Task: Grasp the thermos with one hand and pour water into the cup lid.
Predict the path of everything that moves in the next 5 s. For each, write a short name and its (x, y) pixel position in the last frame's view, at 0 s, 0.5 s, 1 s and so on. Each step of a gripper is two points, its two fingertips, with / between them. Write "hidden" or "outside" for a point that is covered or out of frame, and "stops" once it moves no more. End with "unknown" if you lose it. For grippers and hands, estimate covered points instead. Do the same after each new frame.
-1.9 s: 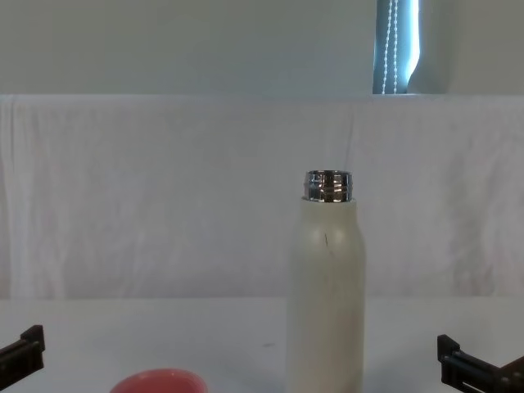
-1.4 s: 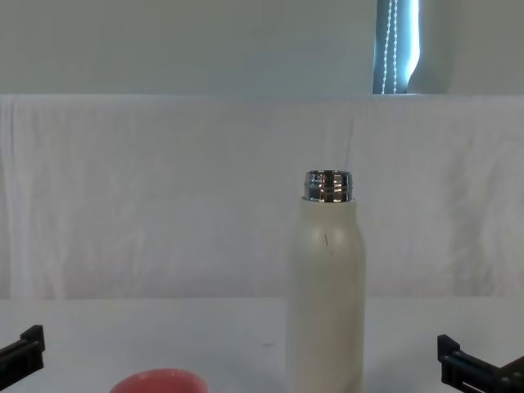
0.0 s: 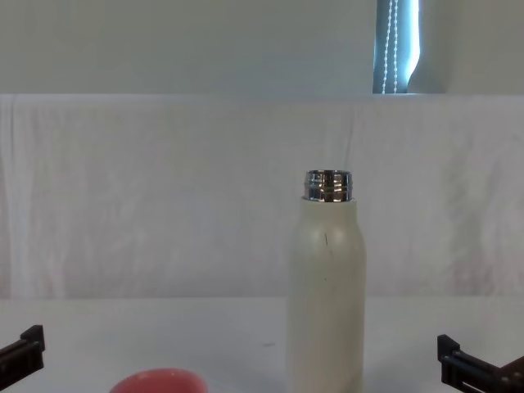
cream thermos bottle: (326, 301) (326, 301) (326, 301) (326, 301) (326, 301) (325, 301) (324, 301) (323, 300) (320, 278) (326, 259) (325, 261)
robot's right gripper: (441, 331)/outside (405, 327)/(487, 310) (349, 310)/(426, 296) (321, 298)/(395, 286) (303, 293)/(375, 279) (293, 300)/(362, 288) (286, 306)/(354, 295) (279, 303)/(345, 292) (276, 269)/(341, 255) (282, 257)/(348, 244) (282, 259)/(347, 246)

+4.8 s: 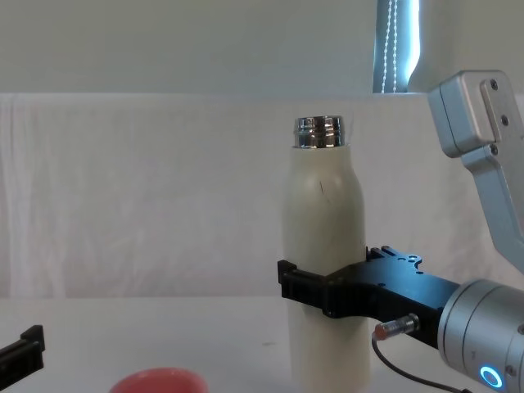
cream thermos bottle: (325, 261) (324, 262) (324, 263) (324, 263) (324, 263) (324, 263) (328, 263) (346, 272) (359, 299) (358, 313) (342, 315)
robot's right gripper: (282, 258)/(347, 245) (282, 259)/(347, 246) (282, 260)/(347, 247) (282, 260)/(347, 247) (282, 260)/(347, 247) (282, 260)/(347, 247) (282, 260)/(347, 247) (303, 280)/(365, 244) (323, 326)/(371, 261) (328, 341)/(363, 264) (320, 358)/(342, 272)

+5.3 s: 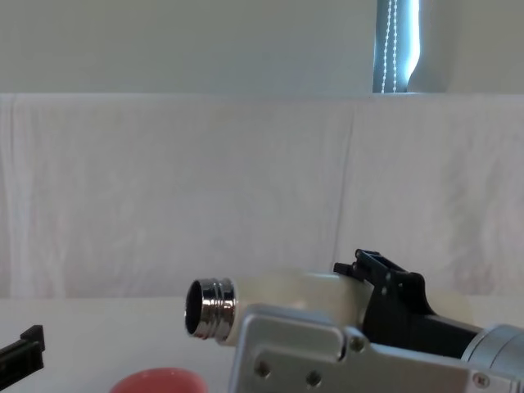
cream thermos bottle: (332, 316) (330, 313) (327, 310) (327, 307) (328, 305) (329, 303) (328, 303) (326, 303) (324, 304) (355, 313) (380, 302)
robot's right gripper: (314, 363)/(330, 275) (309, 364)/(318, 275) (311, 356)/(316, 269) (313, 351)/(317, 265) (316, 348)/(319, 262) (318, 348)/(319, 262) (319, 346)/(318, 260) (316, 347)/(325, 260) (298, 347)/(325, 259) (318, 337)/(360, 252) (332, 319)/(391, 247)

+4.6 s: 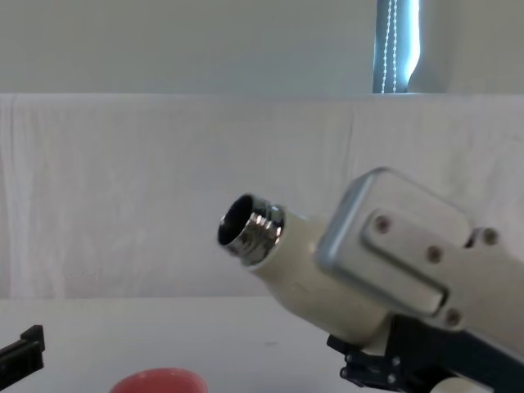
cream thermos bottle: (362, 316) (385, 299) (370, 287) (350, 280) (324, 279) (308, 281) (303, 286) (305, 290) (303, 294) (300, 297) (296, 300)
robot's right gripper: (322, 337)/(367, 253) (334, 311)/(396, 244) (323, 284)/(392, 243) (300, 276)/(367, 248) (276, 271)/(340, 253) (261, 279)/(324, 264) (263, 284)/(324, 272) (267, 288)/(327, 278) (263, 290)/(323, 280) (259, 293)/(321, 282) (260, 295)/(325, 281)

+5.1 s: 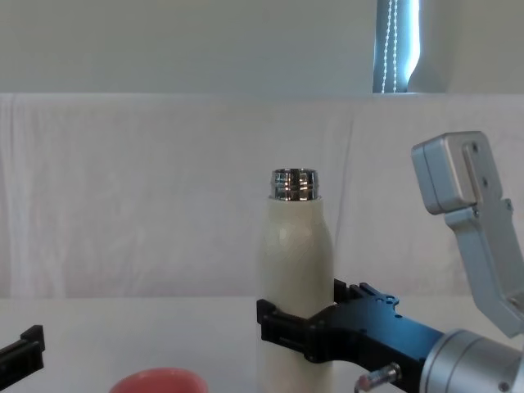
robot's right gripper: (260, 298)/(326, 281) (279, 319)/(348, 298) (326, 327)/(398, 302) (373, 340)/(449, 319) (380, 355)/(458, 333) (393, 339)/(474, 324) (388, 331)/(469, 317) (386, 340)/(465, 326) (398, 340)/(480, 327) (411, 337)/(494, 325) (412, 337)/(494, 325)

